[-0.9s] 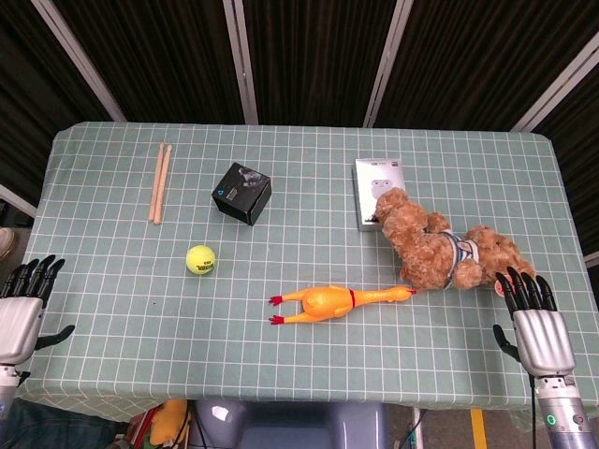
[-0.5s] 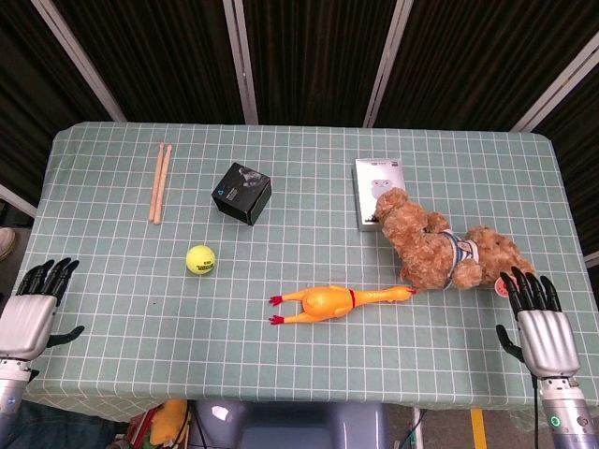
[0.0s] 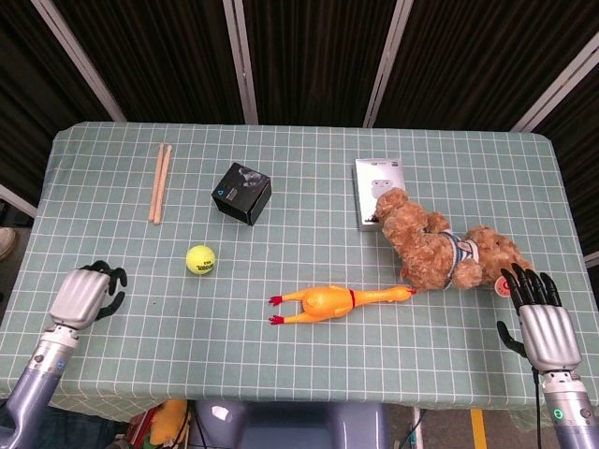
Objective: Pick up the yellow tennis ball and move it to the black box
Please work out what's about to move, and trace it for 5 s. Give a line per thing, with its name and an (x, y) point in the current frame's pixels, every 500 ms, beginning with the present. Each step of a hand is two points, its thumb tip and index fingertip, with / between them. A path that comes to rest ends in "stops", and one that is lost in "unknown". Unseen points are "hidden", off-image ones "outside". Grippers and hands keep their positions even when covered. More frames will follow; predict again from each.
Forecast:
yellow tennis ball: (200, 259) (200, 259) (200, 257) (200, 249) (207, 242) (210, 236) (215, 227) (217, 217) (220, 209) (227, 202) hidden
left robot hand: (124, 293)/(124, 284) (169, 290)/(169, 285) (188, 296)/(192, 280) (196, 290)/(202, 272) (202, 283)/(209, 264) (201, 277)/(208, 259) (201, 268)/(208, 251) (212, 254)/(220, 235) (216, 245)/(224, 226) (220, 244)/(230, 221) (221, 242)/(233, 213)
right robot hand: (500, 322)/(503, 269) (504, 319)/(507, 266) (507, 317)/(513, 263) (513, 315)/(520, 262) (520, 314)/(530, 261) (524, 312)/(535, 259) (524, 311)/(534, 257) (527, 310)/(538, 255) (532, 307)/(546, 254) stops

